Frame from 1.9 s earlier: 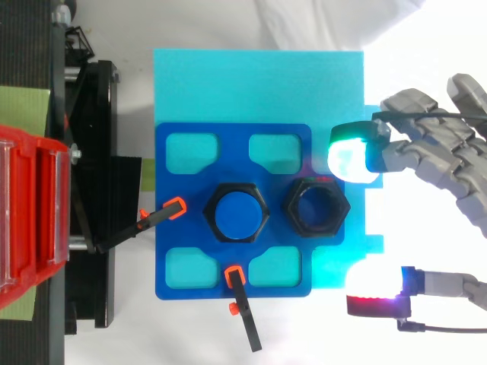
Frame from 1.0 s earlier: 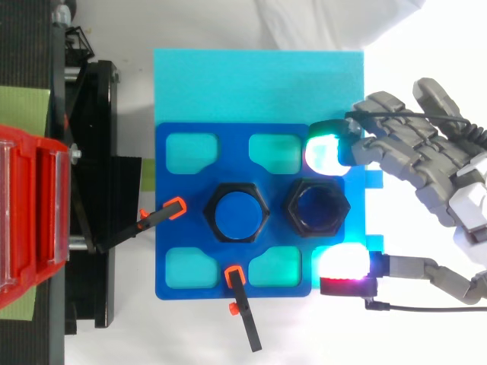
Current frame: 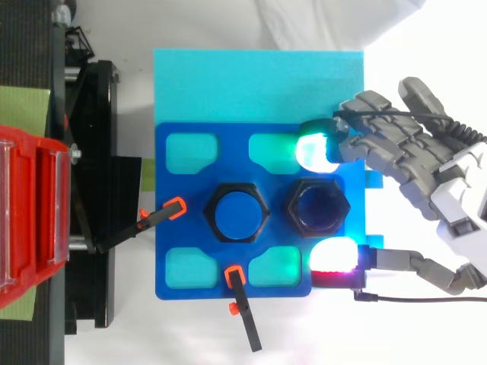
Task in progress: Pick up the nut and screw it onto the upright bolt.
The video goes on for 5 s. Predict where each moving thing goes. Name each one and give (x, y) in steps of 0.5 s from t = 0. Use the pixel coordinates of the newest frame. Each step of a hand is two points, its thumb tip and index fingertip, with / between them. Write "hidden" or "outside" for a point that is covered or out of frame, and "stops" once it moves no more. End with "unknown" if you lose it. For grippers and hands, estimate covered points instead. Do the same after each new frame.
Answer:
black hex nut: (317, 207) (317, 206) (318, 204) (319, 202) (322, 198) (330, 189) (357, 167) (360, 169) (332, 218) (311, 249) (294, 244)
five-fingered robot hand: (323, 248)/(311, 161) (323, 246)/(311, 161) (325, 243)/(314, 162) (327, 240)/(316, 161) (330, 236)/(319, 157) (339, 228)/(327, 148) (369, 207)/(351, 122) (378, 213)/(349, 121) (362, 262)/(314, 164) (347, 291)/(287, 195) (330, 284)/(269, 192)

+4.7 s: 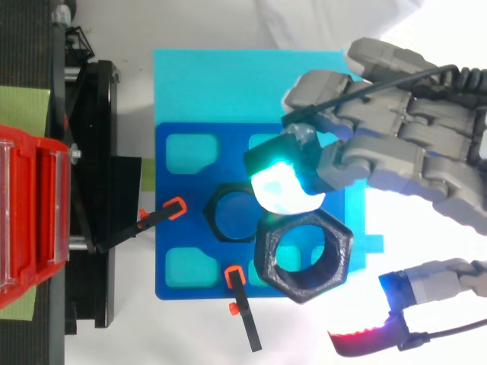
black hex nut: (304, 255) (288, 236) (275, 223) (264, 218) (254, 214) (247, 210) (245, 209) (244, 210) (243, 216) stops
five-fingered robot hand: (340, 297)/(278, 202) (323, 276)/(263, 185) (308, 261)/(251, 173) (295, 255)/(241, 169) (283, 248)/(231, 166) (275, 244)/(225, 163) (273, 245)/(225, 162) (272, 246)/(224, 162) (271, 252)/(224, 168) stops

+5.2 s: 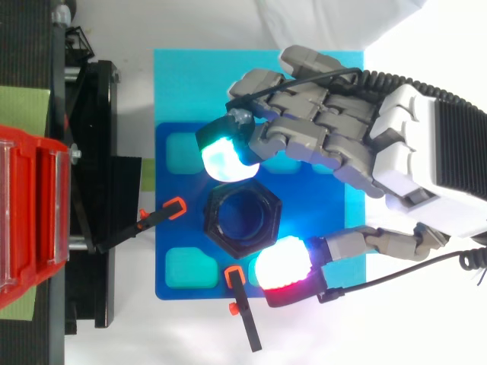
five-fingered robot hand: (270, 255)/(223, 171) (270, 254)/(223, 170) (270, 253)/(224, 170) (257, 256)/(216, 173) (256, 256)/(216, 173) (258, 260)/(213, 173) (256, 269)/(197, 166) (253, 278)/(180, 159) (242, 300)/(171, 178) (239, 337)/(169, 211) (240, 347)/(171, 220)

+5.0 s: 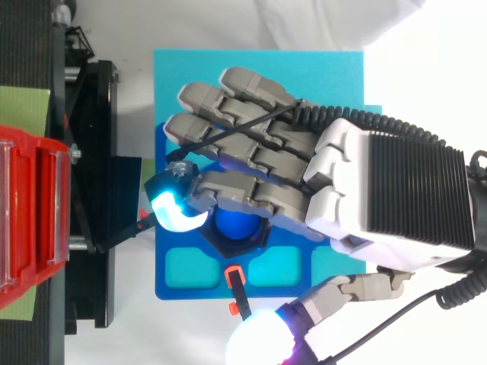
five-fingered robot hand: (240, 347)/(171, 221) (240, 316)/(181, 204) (240, 285)/(193, 189) (240, 260)/(209, 180) (242, 254)/(216, 181) (245, 237)/(227, 170) (249, 210)/(229, 139) (255, 210)/(174, 108) (250, 275)/(143, 173) (248, 304)/(149, 212) (250, 302)/(162, 215)

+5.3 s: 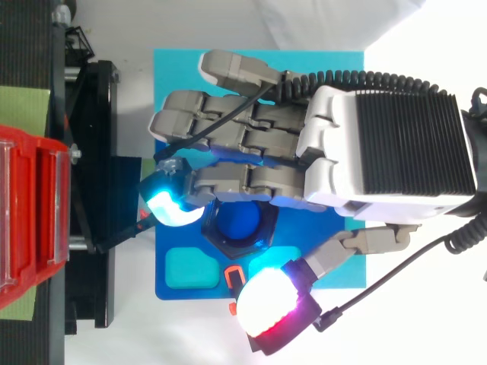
five-fingered robot hand: (250, 300)/(168, 217) (252, 281)/(188, 205) (256, 245)/(219, 181) (261, 226)/(227, 168) (263, 233)/(180, 161) (261, 271)/(176, 197) (261, 278)/(187, 208) (262, 266)/(201, 198) (263, 243)/(222, 180) (267, 219)/(234, 159) (272, 227)/(201, 142)

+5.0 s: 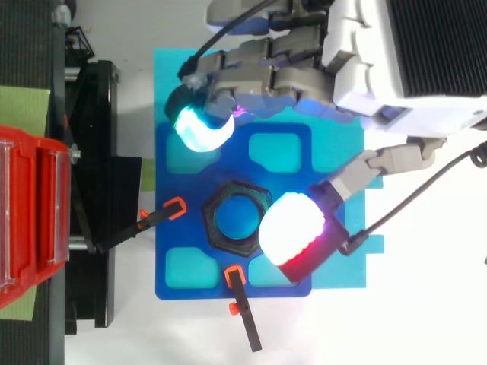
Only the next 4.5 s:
five-fingered robot hand: (272, 227)/(201, 142) (267, 272)/(180, 184) (263, 307)/(163, 218) (260, 308)/(166, 222) (261, 286)/(182, 207) (264, 249)/(209, 181) (267, 230)/(220, 168) (258, 264)/(150, 178) (257, 275)/(157, 205) (256, 287)/(163, 232)

